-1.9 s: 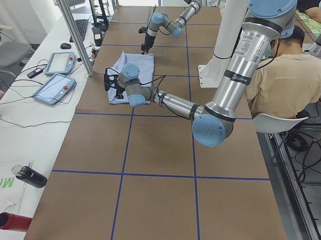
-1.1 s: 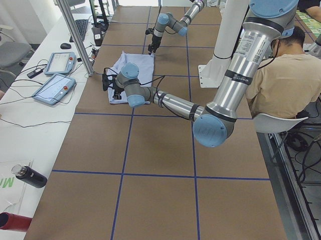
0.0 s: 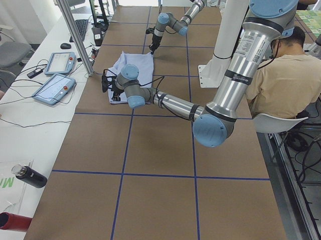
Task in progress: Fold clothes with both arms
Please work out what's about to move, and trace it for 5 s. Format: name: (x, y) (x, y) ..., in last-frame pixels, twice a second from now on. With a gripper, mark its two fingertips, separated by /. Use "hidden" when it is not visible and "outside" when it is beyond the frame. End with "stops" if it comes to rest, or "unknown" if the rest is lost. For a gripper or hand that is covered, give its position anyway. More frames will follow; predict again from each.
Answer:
light blue shirt: (132, 78) (146, 74) (159, 69) (165, 67) (165, 67) (165, 67) (165, 67) (165, 67) (164, 67) (162, 68) (160, 69)
robot's left gripper: (113, 99)/(112, 91) (113, 97)/(113, 89) (123, 88)/(123, 80) (135, 83)/(134, 75) (147, 87)/(145, 79) (154, 92)/(151, 85) (156, 93)/(154, 87) (156, 94)/(154, 89) (155, 94)/(154, 91) (154, 92)/(154, 92) (140, 90)/(140, 90)
robot's right gripper: (152, 54)/(152, 54) (164, 48)/(165, 48) (191, 52)/(191, 52) (209, 54)/(210, 52) (192, 48)/(196, 45) (178, 47)/(184, 45) (176, 47)/(182, 45) stops

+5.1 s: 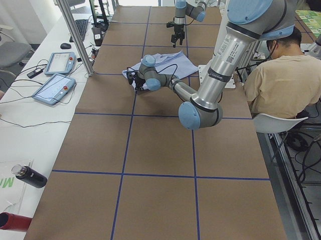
light blue shirt: (160, 70) (152, 73) (148, 74) stops
robot's left gripper: (135, 89)/(135, 89) (117, 85)/(117, 85) (112, 81)/(112, 81) (106, 81)/(106, 78) (106, 86)/(105, 78) (108, 92)/(108, 84) (111, 94)/(111, 86) stops
robot's right gripper: (174, 48)/(180, 45) (172, 46)/(178, 44) (170, 47)/(177, 45) (165, 50)/(172, 49) (167, 58)/(172, 55) (173, 64)/(174, 61) (172, 69)/(172, 69) (172, 68)/(172, 68) (174, 68)/(174, 68) (174, 66)/(174, 66) (172, 58)/(172, 58)

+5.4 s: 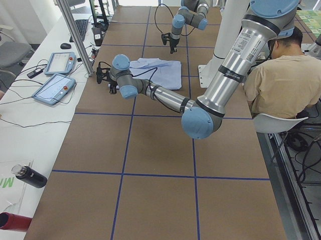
robot's right gripper: (171, 54)/(171, 54) (166, 60)/(166, 60) (161, 66)/(161, 66) (159, 65)/(159, 65) (159, 66)/(159, 66) (159, 66)/(159, 66) (159, 66)/(159, 66) (159, 55)/(159, 55) (159, 52)/(159, 52) (165, 54)/(165, 54) (170, 61)/(172, 60)

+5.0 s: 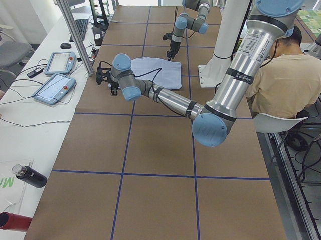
robot's left gripper: (112, 94)/(113, 86) (112, 93)/(113, 85) (112, 93)/(113, 85) (112, 93)/(113, 84) (113, 91)/(113, 83) (113, 91)/(114, 82) (114, 91)/(114, 83) (114, 91)/(114, 82) (115, 90)/(114, 80) (133, 85)/(130, 75) (160, 83)/(156, 75)
robot's right gripper: (169, 61)/(172, 59) (172, 64)/(179, 61) (175, 65)/(181, 62) (173, 65)/(179, 62) (173, 66)/(179, 63) (173, 66)/(179, 64) (175, 66)/(177, 65) (176, 65)/(176, 65) (176, 63)/(176, 62) stops

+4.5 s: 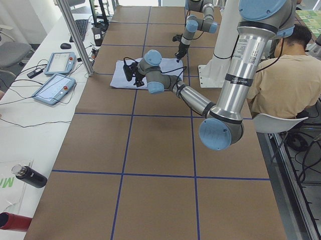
robot's left gripper: (135, 84)/(132, 75) (162, 84)/(158, 75) (181, 88)/(176, 81) (188, 90)/(182, 83) (187, 90)/(182, 84) (186, 89)/(182, 84) (185, 88)/(181, 84) (182, 84)/(182, 84) (184, 76)/(184, 76) (188, 64)/(187, 64) (169, 61)/(169, 61)
robot's right gripper: (178, 62)/(178, 62) (178, 62)/(178, 61) (178, 61)/(179, 61) (178, 61)/(179, 61) (178, 61)/(179, 61) (178, 61)/(179, 61) (178, 61)/(179, 61) (178, 61)/(179, 61) (179, 58)/(180, 57) (183, 49)/(183, 49) (168, 48)/(168, 48)

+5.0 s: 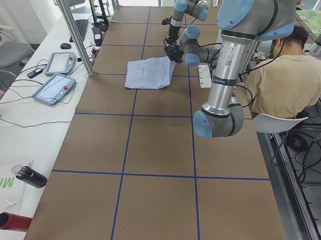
light blue shirt: (150, 73) (148, 73) (146, 72) (144, 72) stops
robot's left gripper: (172, 60)/(172, 60) (150, 67)/(150, 66) (138, 72)/(138, 72) (132, 77)/(132, 77) (129, 79)/(128, 79) (122, 81)/(120, 75) (125, 77)/(123, 71) (134, 77)/(133, 73) (135, 95)/(137, 88) (124, 120)/(129, 114) (114, 145)/(123, 138)
robot's right gripper: (170, 48)/(170, 48) (153, 50)/(153, 50) (143, 54)/(143, 54) (137, 59)/(138, 59) (134, 60)/(135, 60) (128, 57)/(131, 54) (127, 54)/(133, 50) (133, 47)/(139, 44) (135, 35)/(138, 31) (140, 22)/(140, 18) (147, 12)/(146, 7)

